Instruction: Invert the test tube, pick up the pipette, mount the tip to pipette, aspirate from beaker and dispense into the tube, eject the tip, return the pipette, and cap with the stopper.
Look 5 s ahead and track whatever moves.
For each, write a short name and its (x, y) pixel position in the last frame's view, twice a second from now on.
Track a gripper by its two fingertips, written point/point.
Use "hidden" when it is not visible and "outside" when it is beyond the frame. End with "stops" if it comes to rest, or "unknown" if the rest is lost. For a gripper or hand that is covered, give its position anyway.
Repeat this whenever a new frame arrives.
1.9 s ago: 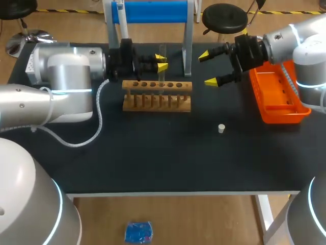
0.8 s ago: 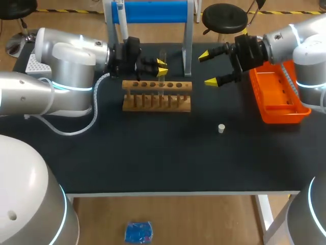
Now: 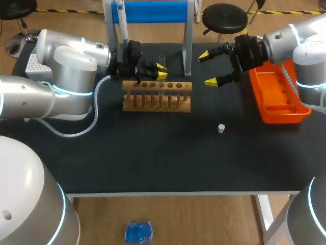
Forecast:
robot's left gripper: (166, 71)/(167, 75) (166, 70)/(167, 77) (159, 52)/(164, 70) (134, 31)/(139, 53) (113, 25)/(117, 48) (65, 28)/(76, 47) (11, 46)/(29, 59) (11, 52)/(35, 59) (12, 52)/(36, 58) (19, 52)/(44, 56) (30, 49)/(53, 51)

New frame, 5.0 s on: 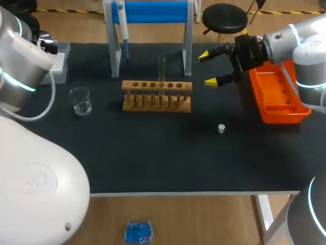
robot's left gripper: (30, 49)/(53, 51) (37, 51)/(54, 51) (41, 52)/(53, 52) (42, 54)/(53, 54) (43, 55)/(52, 54) (44, 55)/(52, 55) (47, 56)/(49, 56) (47, 55)/(48, 55) (45, 49)/(46, 49) (44, 41)/(45, 41) (50, 36)/(51, 36)

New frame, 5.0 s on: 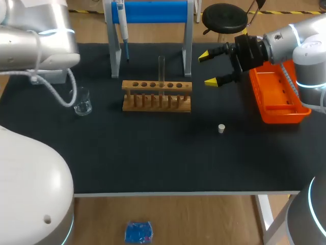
translucent blue pipette tip: hidden (56, 45) (47, 44) (58, 48) (71, 54) (83, 57) (104, 66) (129, 72) (146, 78) (154, 81) (157, 83)
robot's left gripper: (50, 36)/(51, 36) (53, 36)/(54, 37) (43, 37)/(44, 38) (55, 38)/(55, 39) (69, 49)/(69, 51) (80, 50)/(80, 51) (102, 58)/(102, 60) (130, 62)/(130, 64) (150, 69)/(150, 70) (160, 73)/(160, 74) (160, 74)/(161, 75)

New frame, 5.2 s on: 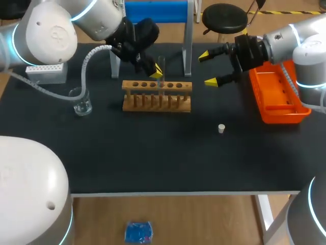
translucent blue pipette tip: (158, 83) (158, 83) (158, 84) (158, 84) (158, 84) (158, 84) (158, 84) (158, 84) (159, 83) (172, 82) (195, 82)
robot's left gripper: (160, 74)/(161, 76) (160, 74)/(160, 75) (160, 74)/(160, 76) (160, 74)/(160, 76) (160, 74)/(160, 76) (160, 74)/(160, 76) (160, 74)/(160, 76) (160, 74)/(160, 76) (160, 73)/(161, 77) (159, 65)/(162, 85) (159, 65)/(162, 85)
robot's right gripper: (203, 83)/(197, 62) (204, 80)/(198, 59) (194, 89)/(188, 69) (173, 96)/(170, 74) (161, 93)/(159, 77) (155, 89)/(153, 76) (152, 87)/(151, 78) (151, 84)/(150, 81) (151, 83)/(151, 81) (161, 81)/(160, 80) (188, 80)/(188, 78)

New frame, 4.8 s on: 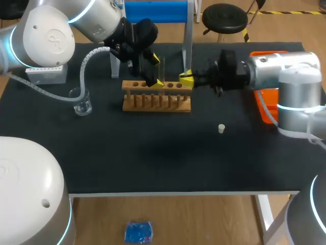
translucent blue pipette tip: (185, 82) (209, 83) (215, 86) stops
robot's left gripper: (159, 65)/(162, 85) (159, 65)/(162, 85) (159, 65)/(162, 85) (159, 65)/(162, 85) (159, 65)/(162, 85) (120, 44)/(131, 60) (96, 24)/(113, 34) (97, 29)/(116, 38) (111, 25)/(133, 30) (111, 20)/(134, 23) (115, 15)/(139, 16)
robot's right gripper: (177, 80)/(177, 79) (201, 82)/(201, 80) (207, 85)/(207, 83) stops

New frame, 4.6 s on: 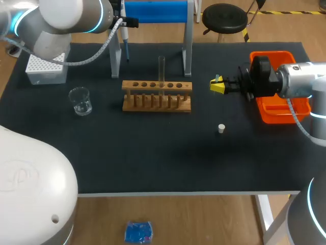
white pipette with blue shaft: (123, 27) (123, 27) (123, 27) (123, 27) (123, 27) (123, 27) (123, 27) (123, 27) (124, 27) (124, 24) (124, 12)
robot's left gripper: (111, 19)/(135, 22) (115, 15)/(139, 15) (116, 15)/(139, 14) (116, 15)/(140, 15) (116, 15)/(139, 15) (115, 13)/(138, 13) (114, 12)/(137, 13) (113, 12)/(136, 12) (121, 13)/(128, 13) (121, 11)/(128, 12) outside

